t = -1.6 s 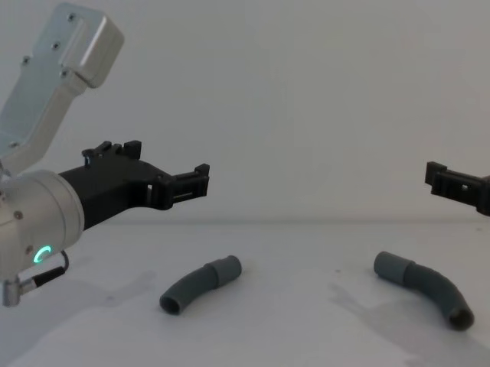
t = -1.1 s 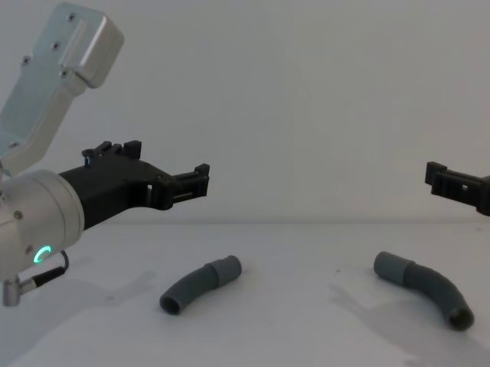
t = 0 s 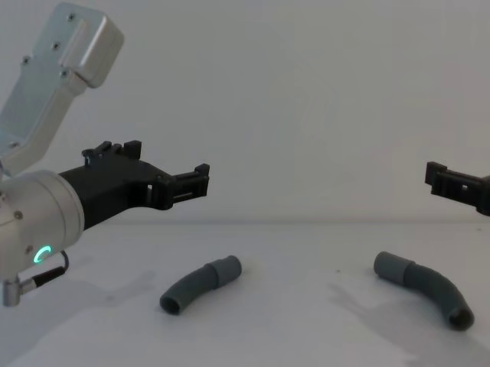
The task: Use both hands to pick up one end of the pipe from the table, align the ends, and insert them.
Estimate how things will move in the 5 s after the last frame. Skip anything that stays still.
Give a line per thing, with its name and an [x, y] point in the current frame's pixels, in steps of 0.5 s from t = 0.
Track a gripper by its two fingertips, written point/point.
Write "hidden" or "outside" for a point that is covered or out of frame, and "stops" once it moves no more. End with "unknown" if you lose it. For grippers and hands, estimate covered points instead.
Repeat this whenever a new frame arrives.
robot's left gripper: [141, 147]/[204, 173] [141, 147]/[204, 173] [141, 147]/[204, 173] [143, 150]/[206, 176] [153, 176]/[214, 202] [155, 208]/[214, 238] [157, 218]/[210, 254] [160, 231]/[210, 265] [164, 241]/[212, 273] [173, 251]/[220, 284] [179, 255]/[225, 285]

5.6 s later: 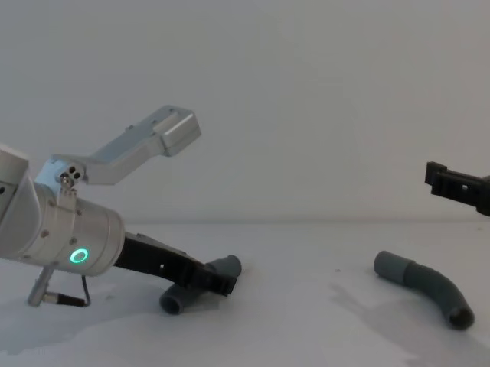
robot's left gripper: [183, 259]/[230, 286] [184, 263]/[231, 289] [186, 266]/[233, 291] [188, 269]/[235, 294] [188, 273]/[236, 297] [193, 275]/[234, 296] [195, 275]/[231, 294] [196, 276]/[227, 292] [198, 277]/[224, 291] [200, 278]/[221, 289] [202, 279]/[218, 288]

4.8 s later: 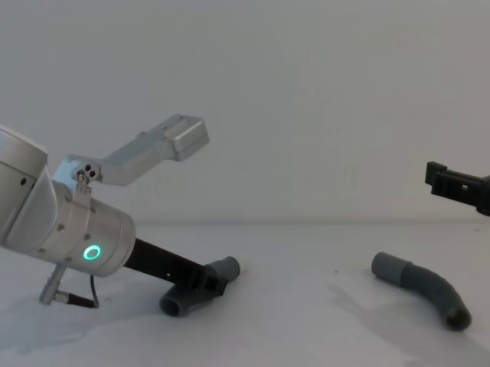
robot's right gripper: [430, 166]/outside [430, 166]/outside [425, 161]/outside [412, 172]/[472, 157] [420, 198]/[478, 188] [430, 247]/outside [419, 268]/[482, 261] [400, 260]/[461, 251] [385, 265]/[444, 254] [380, 273]/[437, 261] [376, 278]/[432, 265]

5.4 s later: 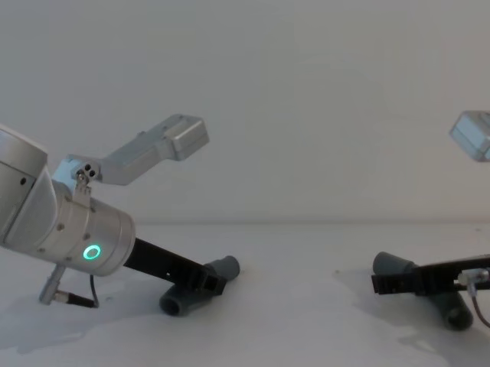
gray hose with white connector: [201, 282] [201, 282] [201, 282] [201, 282] [201, 282] [201, 282] [203, 264] [218, 237] [224, 238] [225, 247] [228, 257]
gray hose with wide socket: [426, 284] [426, 284] [427, 283] [424, 284] [419, 286] [420, 285] [418, 253] [418, 218] [426, 219] [438, 240] [447, 266]
robot's left gripper: [202, 279]/[218, 288] [202, 279]/[218, 288] [202, 279]/[218, 288] [202, 279]/[218, 288] [202, 279]/[218, 288] [202, 279]/[219, 288] [204, 262]/[220, 273] [222, 231]/[234, 246] [234, 229]/[242, 248] [231, 247]/[234, 268] [233, 255]/[233, 275]
robot's right gripper: [374, 279]/[430, 267] [376, 282]/[432, 270] [382, 288]/[440, 278] [394, 289]/[433, 282] [408, 289]/[421, 286] [410, 289]/[420, 287] [406, 256]/[416, 255] [405, 215]/[414, 213] [414, 213]/[421, 209] [435, 251]/[437, 242] [444, 278]/[444, 267]

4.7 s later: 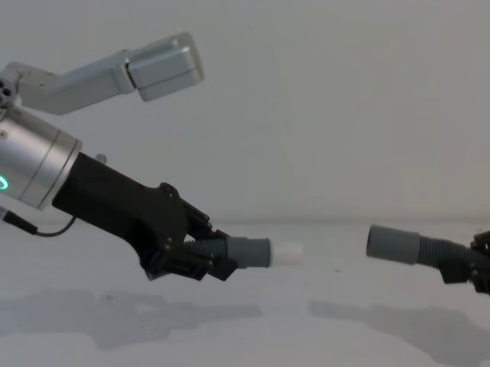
gray hose with white connector: [224, 252] [232, 260] [248, 267] [258, 268] [262, 268] stops
gray hose with wide socket: [444, 255] [449, 272] [447, 274] [444, 275] [440, 278] [436, 279] [431, 279] [427, 280] [422, 280] [418, 280] [417, 280]
robot's left gripper: [229, 250]/[231, 271] [239, 259]/[239, 280] [254, 265]/[254, 286] [263, 267]/[264, 288] [267, 266]/[268, 287] stops
robot's right gripper: [439, 265]/[441, 255] [446, 282]/[446, 271] [445, 285]/[445, 273] [441, 286]/[442, 275] [436, 290]/[437, 278] [430, 291]/[431, 279] [428, 291]/[428, 279] [422, 291]/[423, 279] [416, 290]/[417, 279] stops

